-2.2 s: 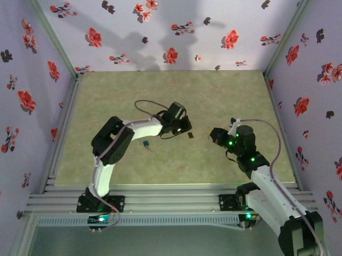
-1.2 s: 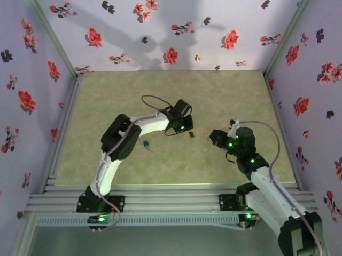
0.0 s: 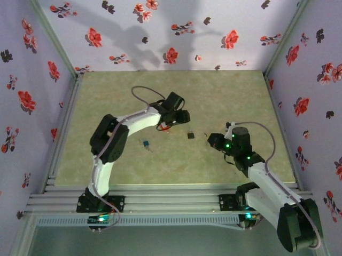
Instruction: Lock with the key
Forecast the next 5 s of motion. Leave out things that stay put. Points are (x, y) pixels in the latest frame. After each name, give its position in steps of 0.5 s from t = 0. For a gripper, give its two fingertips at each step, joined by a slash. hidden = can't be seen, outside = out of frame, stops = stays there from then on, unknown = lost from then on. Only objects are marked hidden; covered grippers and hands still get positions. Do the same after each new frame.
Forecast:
small silver keys: (206, 138) (203, 137) (202, 137) (200, 138) stops
robot's left gripper: (176, 122)/(187, 119) (151, 113)/(170, 112) (125, 127)/(145, 125) (118, 126)/(137, 123) (117, 127)/(137, 123) (117, 127)/(137, 123) (114, 127)/(134, 123) (108, 129)/(127, 124) (107, 129)/(126, 123) stops
robot's right gripper: (209, 136)/(209, 136) (205, 133)/(205, 133) (199, 133)/(199, 133) (198, 134)/(198, 134) (197, 133)/(198, 133) (196, 132)/(198, 133) (188, 129)/(199, 130) (165, 131)/(182, 127) (159, 130)/(175, 124) (159, 130)/(172, 124) (160, 129)/(171, 124)

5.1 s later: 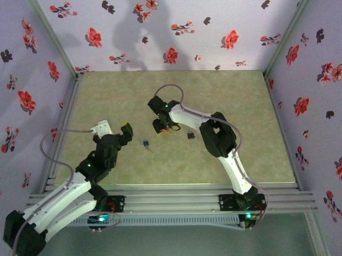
red padlock with key: (165, 124) (165, 125) (165, 126) (165, 127) (167, 130) (165, 134) (164, 135) stops
robot's left gripper: (105, 129)/(124, 123) (105, 129)/(124, 123) (105, 129)/(124, 123) (105, 129)/(124, 123) (114, 128)/(132, 123) (137, 125)/(150, 121) (153, 125)/(162, 120) (160, 124)/(165, 119) (161, 123)/(166, 118) (161, 124)/(165, 120) (160, 126)/(164, 122)
robot's right gripper: (160, 129)/(170, 124) (161, 128)/(169, 124) (162, 128)/(168, 125) (165, 129)/(171, 126) (165, 134)/(170, 132) (164, 138)/(168, 137) (164, 139)/(167, 138) stops

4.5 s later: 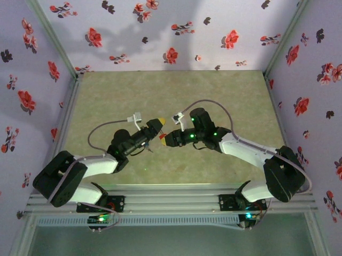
red padlock with key: (164, 137) (165, 137) (166, 138) (166, 138) (167, 138) (168, 138) stops
robot's left gripper: (161, 124)/(165, 120) (160, 126)/(164, 122) (161, 126)/(164, 122) (161, 127)/(163, 125) stops
robot's right gripper: (163, 141)/(166, 139) (164, 141)/(167, 140) (165, 141)/(169, 140) (165, 143)/(170, 141) (166, 143)/(170, 141) (167, 143)/(171, 141) (167, 143)/(172, 140) (167, 144)/(171, 141) (167, 143)/(172, 140) (168, 141)/(173, 138) (169, 141)/(174, 138)

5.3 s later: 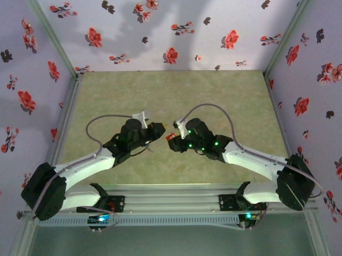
red padlock with key: (171, 137) (173, 138) (173, 139) (175, 140) (176, 140) (178, 139) (180, 133) (182, 122) (174, 129) (167, 141) (167, 142)
robot's left gripper: (166, 127)/(166, 126) (167, 128)/(167, 127) (168, 129)/(168, 129) (170, 130)/(171, 130) (172, 130)/(172, 130) (175, 129)/(175, 129) (175, 132)/(176, 132) (165, 143)/(173, 143) (155, 138)/(165, 136) (154, 140)/(165, 137) (158, 145)/(168, 142)
robot's right gripper: (170, 140)/(175, 137) (171, 141)/(176, 137) (172, 142)/(177, 138) (174, 143)/(179, 140) (175, 143)/(180, 140) (176, 142)/(181, 139) (177, 138)/(182, 135) (180, 125)/(186, 123) (170, 134)/(174, 131) (165, 147)/(169, 143) (165, 148)/(169, 143)

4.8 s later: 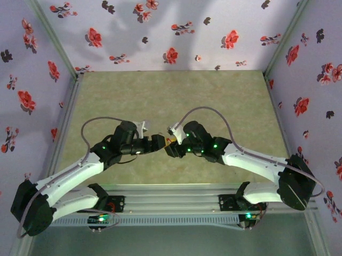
red padlock with key: (167, 142) (167, 142) (167, 143) (167, 143) (167, 143) (167, 143) (164, 140) (163, 130) (165, 122) stops
robot's left gripper: (157, 145)/(167, 142) (161, 145)/(169, 142) (164, 144)/(168, 143) (165, 144)/(168, 142) (166, 143)/(168, 142) (166, 142)/(169, 141) (162, 138)/(164, 136) (161, 129)/(163, 127) (163, 121)/(164, 118) (163, 119)/(164, 117) (160, 122)/(161, 120)
robot's right gripper: (165, 148)/(170, 143) (165, 148)/(169, 144) (164, 149)/(168, 144) (165, 149)/(169, 144) (165, 148)/(169, 144) (164, 148)/(171, 139) (170, 145)/(184, 131) (181, 133)/(198, 126) (188, 119)/(204, 122) (192, 116)/(205, 126) (190, 114)/(202, 126)

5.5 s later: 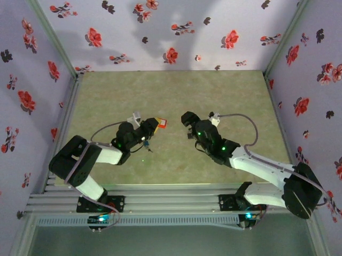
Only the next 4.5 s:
robot's right gripper: (187, 114)/(196, 126) (181, 117)/(189, 127) (173, 120)/(178, 128) (170, 119)/(174, 127) (168, 120)/(171, 124) (168, 120)/(170, 124) (168, 120)/(169, 123) (168, 121)/(169, 122) (166, 119)/(167, 121) (166, 119)/(166, 121)

